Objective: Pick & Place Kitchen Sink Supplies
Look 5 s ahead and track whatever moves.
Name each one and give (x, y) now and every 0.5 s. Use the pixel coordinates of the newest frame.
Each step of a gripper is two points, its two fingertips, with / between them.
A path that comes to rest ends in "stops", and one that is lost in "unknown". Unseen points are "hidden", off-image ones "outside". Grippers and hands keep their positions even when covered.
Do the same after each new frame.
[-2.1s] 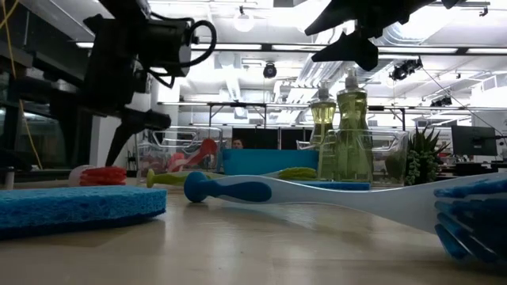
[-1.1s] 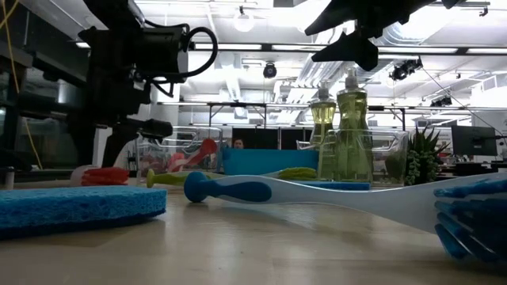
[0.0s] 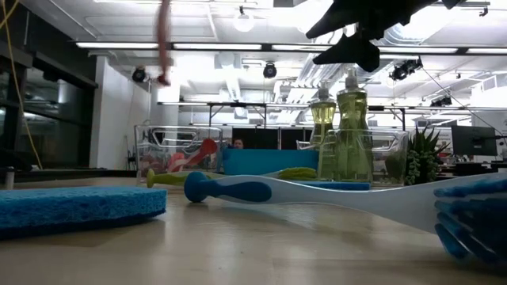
red and white dish brush: (164, 20) (240, 2) (267, 2) (286, 3) (306, 5) (306, 4) (309, 4) (322, 6) (318, 14) (271, 30) (224, 50)
robot's right gripper: (305, 36)/(311, 60) outside/(296, 5) outside outside outside outside outside outside outside/(304, 0) (252, 17)/(253, 20) (209, 51)/(211, 54)

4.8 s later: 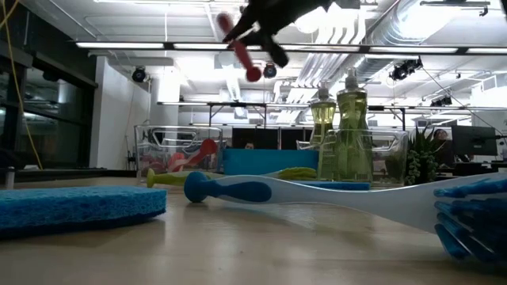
red and white dish brush: (236, 43) (206, 60) (204, 68) (198, 59) (199, 82) (196, 93) (200, 66) (204, 39) (204, 25) (201, 19) (200, 11)
robot's left gripper: outside outside outside outside outside outside outside (178, 11)/(174, 8) (193, 31)/(186, 22) (201, 29)/(193, 16) (205, 20)/(198, 6)
robot's right gripper: (224, 40)/(225, 44) (196, 57)/(198, 60) (194, 64)/(196, 68) (190, 53)/(191, 56) (189, 76)/(191, 80) (186, 87)/(188, 90) (188, 67)/(190, 70) (196, 32)/(197, 34) (193, 18)/(195, 21) (193, 9)/(194, 11) outside

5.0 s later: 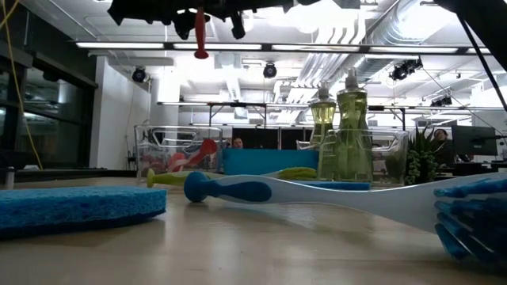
red and white dish brush: (200, 11) (200, 10) (200, 10) (199, 12) (193, 35) (185, 66) (180, 87) (179, 97) (179, 104) (180, 101) (181, 97)
clear plastic bin: (178, 154) (178, 154) (178, 154) (178, 154) (178, 154) (178, 154) (178, 154) (174, 154) (168, 154) stops
robot's left gripper: (205, 20)/(198, 6) (204, 18)/(200, 11) (203, 15)/(201, 12) (202, 16)/(201, 13) (201, 39)/(200, 35) (197, 65)/(197, 61) (183, 92)/(183, 87) (191, 91)/(193, 86) (189, 102)/(191, 97) (191, 98)/(193, 90) (191, 97)/(194, 89)
robot's right gripper: outside outside outside outside/(198, 3) outside outside outside outside outside stops

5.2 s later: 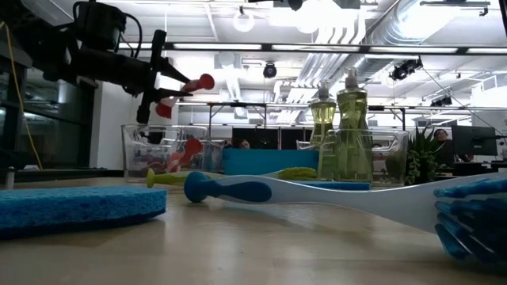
red and white dish brush: (181, 93) (179, 87) (173, 84) (165, 83) (157, 101) (162, 117) (170, 141) stops
robot's left gripper: (192, 91)/(194, 83) (191, 81)/(191, 75) (188, 71)/(188, 66) (173, 83)/(177, 77) (166, 101)/(171, 95) (174, 114)/(179, 109) (184, 96)/(187, 92) (191, 50)/(192, 45) (182, 4)/outside outside outside
robot's right gripper: outside outside outside outside outside outside outside outside outside/(321, 1) (300, 19)/(306, 43) (337, 125)/(343, 139)

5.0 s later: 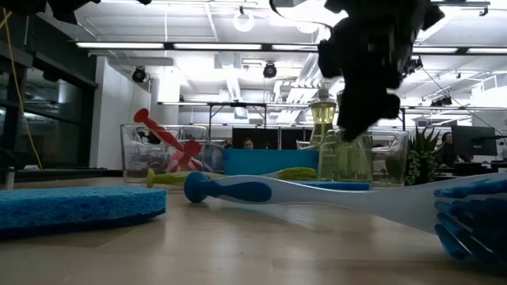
blue sponge: (327, 188) (327, 188) (327, 188) (320, 186) (312, 171) (279, 147) (236, 65) (237, 9) (240, 15) stops
robot's left gripper: outside outside outside outside outside outside outside (195, 32)/(191, 10) (207, 26)/(204, 3) (224, 14)/outside (232, 16)/(234, 1)
robot's right gripper: (337, 125)/(343, 139) (347, 167)/(349, 173) (348, 180)/(349, 185) (347, 195)/(349, 199) (346, 195)/(346, 195) (305, 156)/(305, 156) (259, 75)/(259, 75) (258, 16)/(258, 16) (260, 22)/(260, 22) (261, 25)/(261, 25) (261, 26)/(261, 26)

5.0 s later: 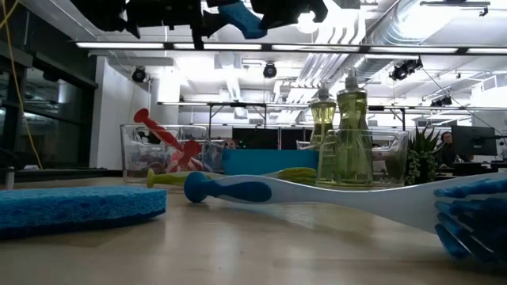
blue sponge: (242, 18) (246, 32) (249, 47) (253, 63) (265, 85) (255, 106) (258, 119) (258, 126) (253, 132) (251, 135) (248, 139)
robot's left gripper: (232, 16)/(234, 1) (233, 12)/(233, 11) (233, 21)/(233, 21) (242, 54)/(242, 54) (259, 80)/(259, 80) (252, 95)/(252, 95) (256, 107)/(256, 107) (257, 112)/(257, 112) (251, 120)/(252, 120) (250, 121)/(250, 121) (247, 126)/(247, 125)
robot's right gripper: (261, 26)/(261, 26) (259, 25)/(259, 25) outside outside outside outside outside outside/(358, 2) stops

